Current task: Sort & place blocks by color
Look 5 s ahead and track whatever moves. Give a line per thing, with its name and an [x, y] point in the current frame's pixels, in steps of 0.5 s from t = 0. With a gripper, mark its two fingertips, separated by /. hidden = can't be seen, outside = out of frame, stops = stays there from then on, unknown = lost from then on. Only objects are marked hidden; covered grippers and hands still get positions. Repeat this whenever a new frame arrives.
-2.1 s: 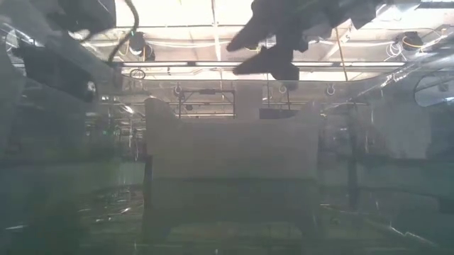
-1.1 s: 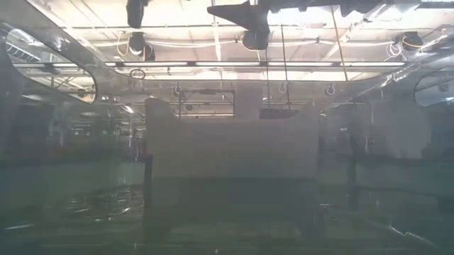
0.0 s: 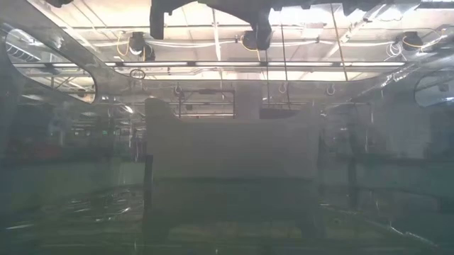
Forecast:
green block: hidden hidden [225, 8] [238, 10] hidden hidden hidden hidden hidden hidden hidden
robot's left gripper: outside outside [213, 2]/outside [214, 4]/outside [214, 2]/outside [214, 1]/outside [214, 4]/outside [215, 18]/outside [212, 36]/[220, 8] [204, 47]/[214, 26] [189, 43]/[202, 30]
robot's right gripper: outside/[210, 6] outside/[209, 1] outside/[225, 15] [240, 16]/[243, 33] [238, 70]/[244, 83] [237, 89]/[247, 107] [248, 61]/[260, 83] [313, 110]/[330, 114] [318, 118]/[338, 121] [313, 131]/[334, 138] [315, 142]/[336, 151]

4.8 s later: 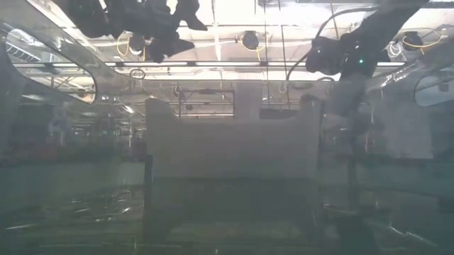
olive block: hidden hidden hidden [296, 85] [277, 52] [267, 29] [247, 15] [241, 13] [240, 15] [238, 17] hidden
robot's left gripper: [194, 44]/[207, 29] [187, 45]/[200, 33] [187, 48]/[200, 35] [193, 51]/[204, 33] [201, 33]/[213, 18] [219, 14]/[232, 7] [238, 16]/[254, 13] [239, 15]/[252, 14] [240, 16]/[250, 15] [242, 21]/[247, 22] [242, 23]/[245, 23]
robot's right gripper: [316, 138]/[338, 146] [313, 156]/[334, 164] [316, 158]/[326, 161] [293, 118]/[300, 123] [263, 44]/[266, 53] [266, 20]/[266, 30] [243, 8]/[243, 19] [238, 6]/[237, 17] [236, 4]/[236, 16] [233, 15]/[233, 29] [235, 17]/[235, 28]

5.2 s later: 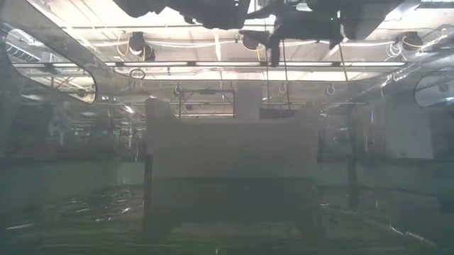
dark block: hidden hidden hidden hidden hidden hidden hidden hidden [265, 15] [256, 11] hidden
robot's left gripper: [238, 24]/[240, 25] [228, 43]/[230, 43] [222, 52]/[224, 51] [221, 53]/[225, 51] [218, 56]/[225, 52] [218, 56]/[226, 52] [218, 57]/[225, 52] [228, 49]/[236, 41] [231, 21]/[238, 17] outside outside
robot's right gripper: [242, 20]/[242, 31] [300, 80]/[307, 88] [416, 91]/[418, 99] [432, 105]/[415, 120] [443, 134]/[417, 142] outside/[432, 165] [446, 166]/[432, 165] [333, 115]/[332, 117] [265, 11]/[267, 20] [257, 2]/[257, 12] outside/[248, 2]

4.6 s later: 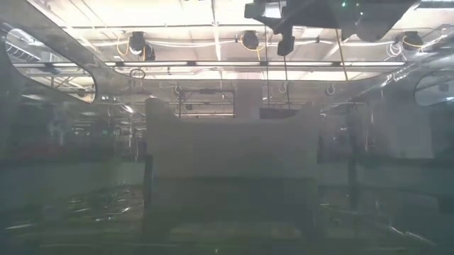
robot's left gripper: outside outside outside [231, 2]/outside [229, 0]/outside outside outside outside outside outside outside
robot's right gripper: [256, 4]/[255, 14] outside outside outside/[237, 1] outside/[237, 6] outside/[233, 7] outside outside/[264, 3] [296, 9]/[295, 19] [352, 34]/[353, 46] [371, 24]/[373, 37]

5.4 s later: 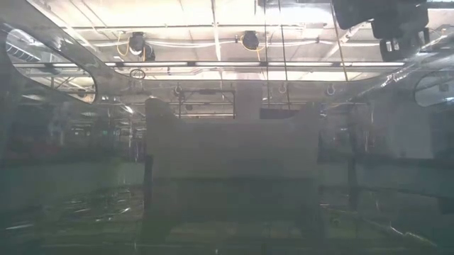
robot's left gripper: outside outside [52, 51]/[33, 42] [85, 54]/[88, 50] [85, 55]/[90, 51] [86, 55]/[90, 51] [86, 55]/[90, 51] [92, 53]/[99, 45] [109, 43]/[121, 29] [127, 41]/[126, 35] [118, 45]/[112, 46]
robot's right gripper: [382, 13]/[385, 28] outside/[414, 1] outside outside outside outside [425, 134]/outside [418, 99]/[405, 120] [394, 86]/[402, 114] [397, 123]/[442, 137] [390, 148]/[437, 160]

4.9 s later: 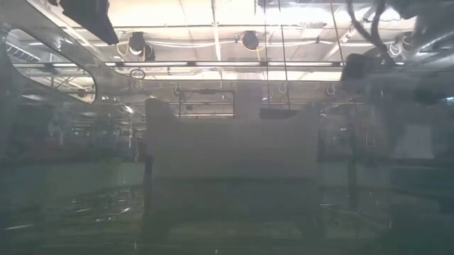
robot's left gripper: [118, 44]/[113, 45] [116, 49]/[109, 50] [124, 45]/[122, 42] [143, 30]/[148, 20] [168, 3]/outside outside outside outside outside outside outside
robot's right gripper: [395, 145]/[443, 157] [395, 172]/[444, 183] [400, 165]/[424, 171] [349, 101]/[364, 111] [293, 37]/[298, 49] outside outside outside outside outside outside

